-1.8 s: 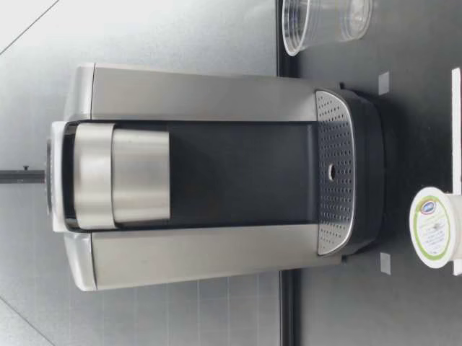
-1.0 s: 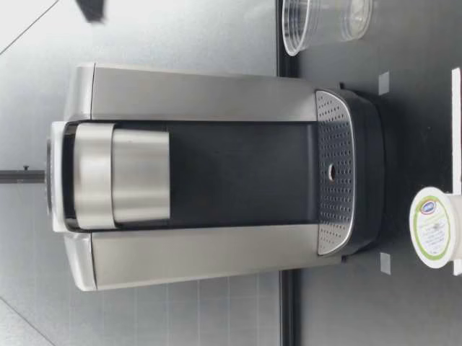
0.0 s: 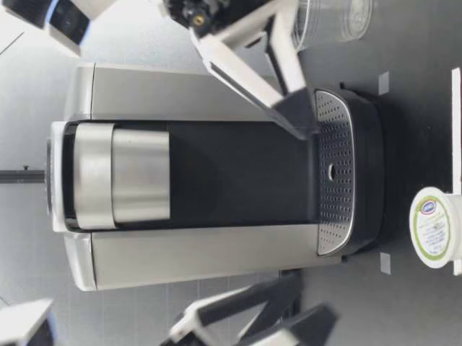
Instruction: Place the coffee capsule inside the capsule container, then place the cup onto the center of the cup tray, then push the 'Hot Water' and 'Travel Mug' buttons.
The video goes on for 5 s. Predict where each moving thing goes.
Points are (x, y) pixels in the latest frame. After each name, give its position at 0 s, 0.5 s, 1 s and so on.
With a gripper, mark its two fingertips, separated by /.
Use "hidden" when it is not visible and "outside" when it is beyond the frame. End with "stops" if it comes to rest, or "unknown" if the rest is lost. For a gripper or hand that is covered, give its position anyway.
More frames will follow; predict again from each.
white coffee capsule: (440, 227) (440, 227) (440, 227) (440, 226) (440, 225) (439, 224) (429, 224) (373, 226) (341, 226) stops
silver coffee machine lid: (81, 176) (81, 176) (81, 176) (81, 176) (81, 176) (81, 176) (81, 176) (81, 176) (81, 176) (78, 176) (52, 175)
left gripper: (298, 278)/(333, 311) (347, 256)/(391, 287) (395, 234)/(450, 263) (409, 225)/(461, 251) (414, 218)/(461, 242) (418, 213)/(461, 234) (406, 214)/(448, 231) (340, 223)/(378, 236) (310, 224)/(343, 236) stops
right gripper: (306, 136)/(315, 132) (344, 151)/(353, 146) (382, 165)/(392, 159) (401, 173)/(412, 168) (416, 180)/(426, 175) (427, 186)/(438, 181) (384, 187)/(395, 182) (191, 178)/(199, 176) (115, 174)/(122, 174) (76, 174)/(83, 174) (24, 170)/(27, 171)

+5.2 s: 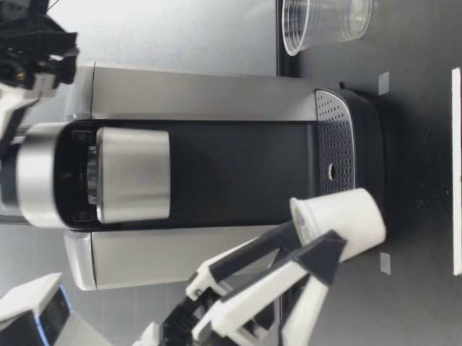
white coffee capsule: (337, 226) (329, 225) (329, 225) (314, 222) (227, 210) (64, 192) (42, 185) (55, 181) (64, 176) (64, 172) (82, 175)
silver coffee machine lid: (36, 175) (25, 176) stops
left gripper: (307, 224)/(339, 236) (298, 223)/(331, 235) (298, 223)/(331, 235) (283, 221)/(315, 232) (197, 209)/(227, 219) (39, 190)/(67, 199) (21, 182)/(50, 190) (38, 177)/(70, 185) (49, 172)/(83, 178) (35, 164)/(76, 168) (33, 173)/(74, 178)
right gripper: (0, 169)/(0, 171) (0, 144)/(0, 146) (0, 141)/(0, 144) (0, 151)/(0, 153) (0, 148)/(0, 150) outside outside outside outside outside outside

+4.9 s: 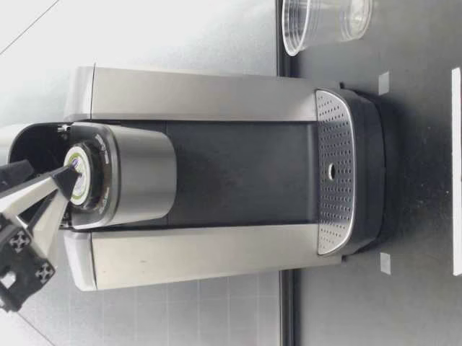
silver coffee machine lid: (25, 176) (25, 176) (25, 176) (25, 176) (26, 176) (35, 176) (52, 177) (64, 177) (77, 176) stops
left gripper: (30, 166)/(75, 170) (44, 201)/(70, 210) (70, 245)/(82, 261) (97, 283)/(105, 304) (97, 290)/(103, 313) (97, 292)/(102, 316) (95, 291)/(97, 316) (96, 292)/(97, 318) (100, 294)/(102, 320) (118, 299)/(122, 328) (139, 304)/(147, 336)
right gripper: outside outside outside (2, 110)/(5, 111) (7, 133)/(13, 133) (3, 139)/(6, 139) (0, 132)/(0, 133) (9, 137)/(14, 137) (29, 137)/(37, 138) outside outside

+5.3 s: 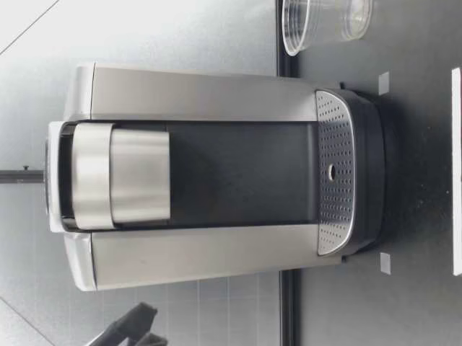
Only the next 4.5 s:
clear plastic cup: (326, 16) (326, 16) (326, 16) (313, 40) (293, 81) (277, 123) (279, 159) (281, 163) (292, 162) (293, 154)
left gripper: (152, 307)/(163, 339) (161, 310)/(174, 343) (170, 314)/(183, 345) (175, 317)/(188, 345) (178, 319)/(190, 345) (181, 321)/(193, 345) (184, 330)/(197, 345) (170, 342)/(182, 345) (165, 345)/(178, 345) (165, 345)/(178, 345)
right gripper: outside outside outside outside outside (258, 80)/(265, 75) (262, 119)/(268, 112) (264, 124)/(271, 118) (256, 132)/(273, 117) (243, 127)/(262, 108)

